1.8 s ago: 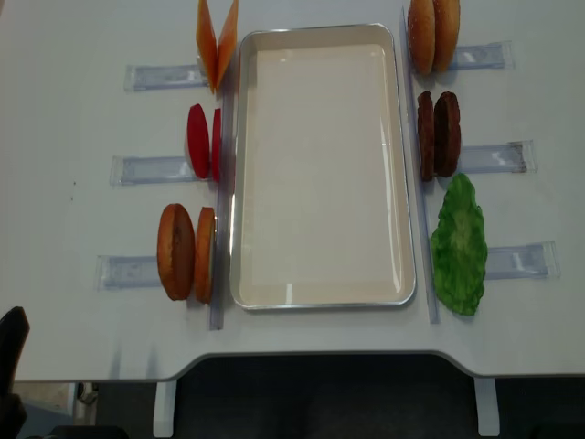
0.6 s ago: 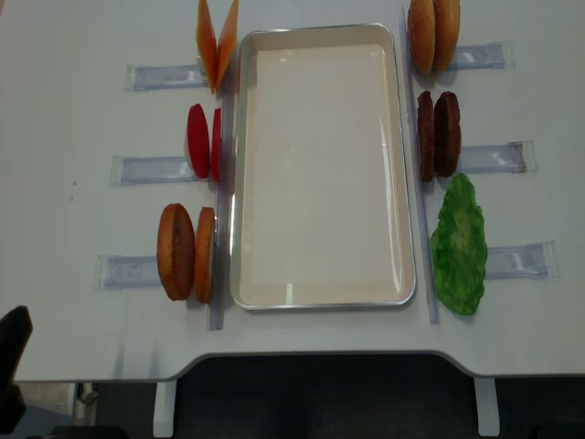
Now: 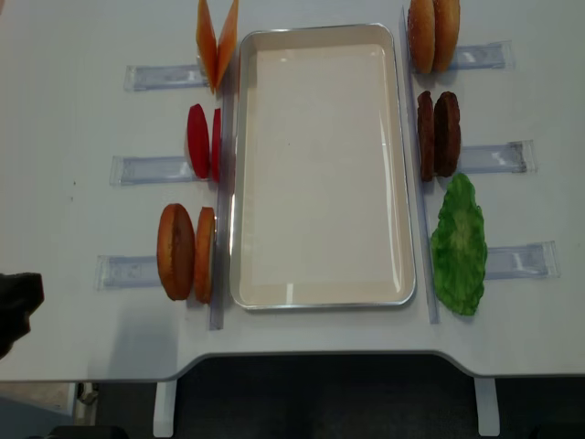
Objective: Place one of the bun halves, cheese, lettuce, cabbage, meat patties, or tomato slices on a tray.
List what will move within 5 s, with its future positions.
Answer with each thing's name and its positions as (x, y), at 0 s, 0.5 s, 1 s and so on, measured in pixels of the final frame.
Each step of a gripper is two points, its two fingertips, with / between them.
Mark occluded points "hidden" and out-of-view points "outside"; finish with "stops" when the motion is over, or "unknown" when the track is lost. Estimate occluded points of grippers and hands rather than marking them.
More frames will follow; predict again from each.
black robot gripper: (41, 285)/(0, 306) (47, 231)/(1, 246) (58, 205)/(11, 219) (74, 201)/(27, 217) (104, 210)/(57, 225) (159, 241)/(110, 248) (197, 250)/(149, 253) (226, 249)/(179, 247) (227, 249)/(180, 247) (214, 266)/(167, 264) (222, 268)/(177, 266)

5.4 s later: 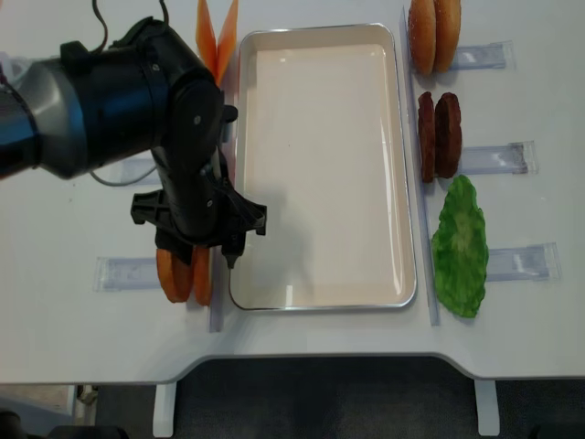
bun half with pale cut face: (205, 255) (204, 253) (204, 243) (229, 235) (246, 230) (274, 240) (293, 215) (311, 195) (326, 212) (327, 219) (325, 223)
black robot gripper: (231, 267)/(188, 264) (214, 272)/(192, 268) (209, 264)/(191, 260) (230, 253)/(211, 250) (244, 245)/(227, 245) (271, 256)/(256, 257) (289, 234)/(275, 237) (305, 212)/(292, 218) (321, 227)/(308, 233) (323, 233)/(310, 239) (322, 237)/(308, 244)

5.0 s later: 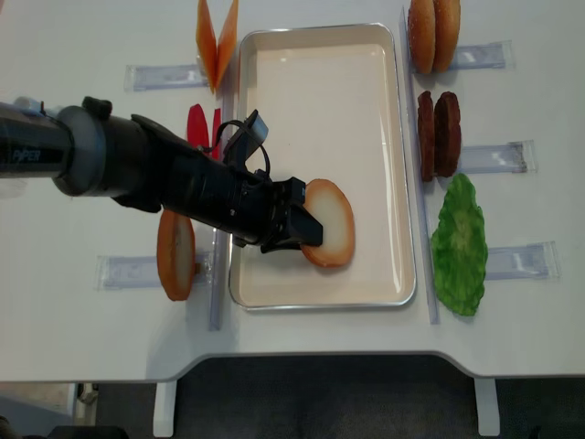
bun half with pale cut face: (325, 223) (322, 226) (320, 223) (320, 223) (317, 230) stops
black robot gripper: (322, 237)/(309, 243) (328, 232)/(300, 250) (332, 223)/(298, 246) (327, 224)/(296, 245) (312, 227)/(279, 243) (283, 223)/(245, 234) (240, 212)/(197, 218) (194, 197)/(146, 199) (107, 156)/(63, 163) (32, 147)/(7, 156) (29, 196)/(0, 207)

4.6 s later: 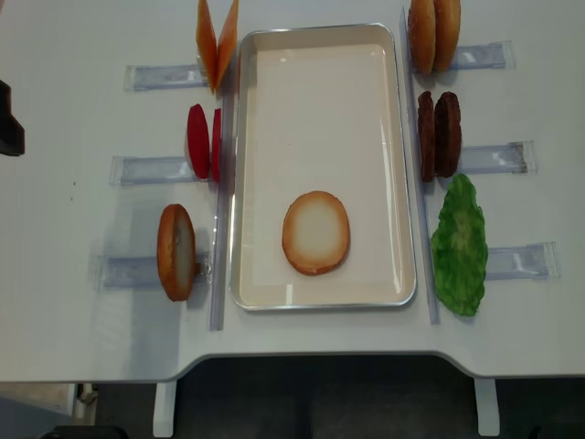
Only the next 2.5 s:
black robot gripper: (23, 146)/(0, 155) (30, 203)/(0, 214) (38, 260)/(0, 273) (43, 305)/(0, 320) (39, 305)/(0, 320) (38, 306)/(0, 320)

